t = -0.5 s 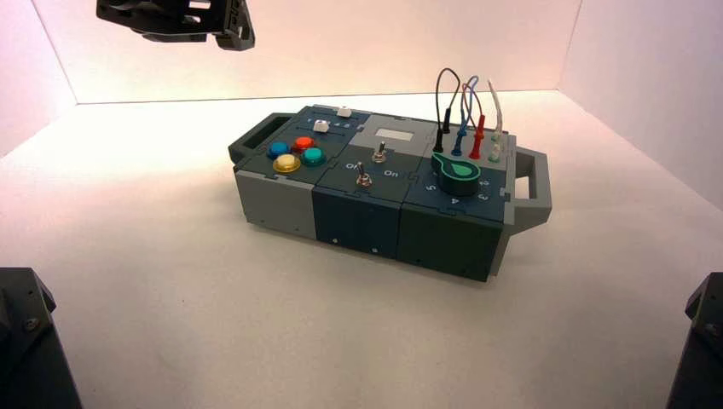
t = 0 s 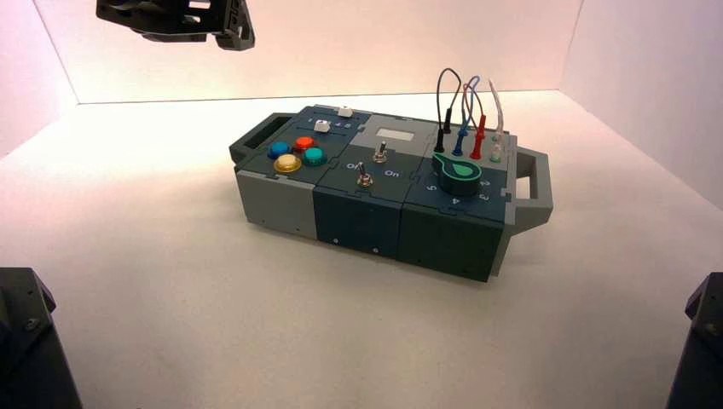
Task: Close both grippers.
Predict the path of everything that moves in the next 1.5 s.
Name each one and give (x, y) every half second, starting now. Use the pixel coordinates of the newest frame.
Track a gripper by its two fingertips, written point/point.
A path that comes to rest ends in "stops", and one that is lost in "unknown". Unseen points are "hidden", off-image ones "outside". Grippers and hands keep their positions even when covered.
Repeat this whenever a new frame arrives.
robot's left gripper: (185, 33)/(265, 42) (185, 33)/(265, 42) (186, 33)/(264, 42) (217, 35)/(229, 36)

